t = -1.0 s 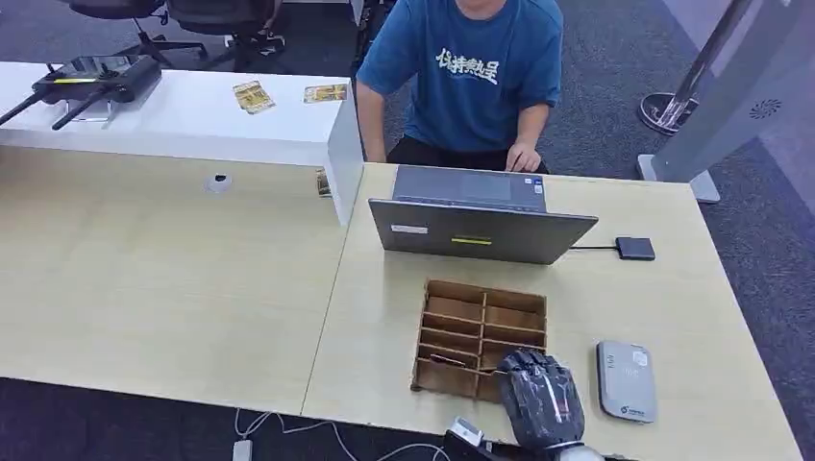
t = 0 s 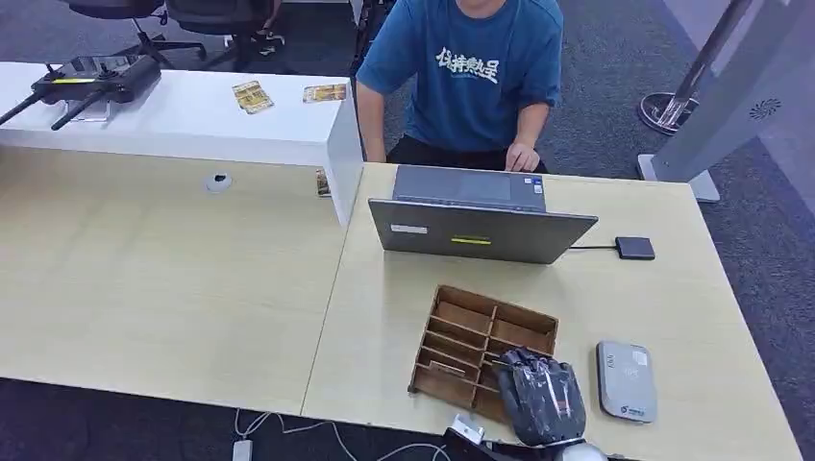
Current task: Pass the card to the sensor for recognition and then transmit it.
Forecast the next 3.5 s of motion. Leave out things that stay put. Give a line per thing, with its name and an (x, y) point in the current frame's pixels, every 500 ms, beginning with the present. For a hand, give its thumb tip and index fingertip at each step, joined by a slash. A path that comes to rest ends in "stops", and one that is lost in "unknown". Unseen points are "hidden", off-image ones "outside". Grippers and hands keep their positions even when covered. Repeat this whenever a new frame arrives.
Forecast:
yellow card: (508, 368) (506, 363) (517, 361) (554, 330) (596, 291) (638, 252) (647, 179) (643, 110)
robot hand: (503, 371)/(508, 358) (504, 366)/(508, 352) (507, 362)/(512, 349) (544, 332)/(550, 319) (590, 294)/(595, 281) (635, 257)/(640, 243) (646, 183)/(655, 168) (641, 113)/(653, 95)
human hand: (507, 169)/(516, 171) (507, 169)/(515, 171) (508, 169)/(515, 171) (513, 159)/(520, 163) (519, 146)/(526, 153) (525, 133)/(531, 143) (588, 124)/(604, 139) (625, 108)/(643, 105)

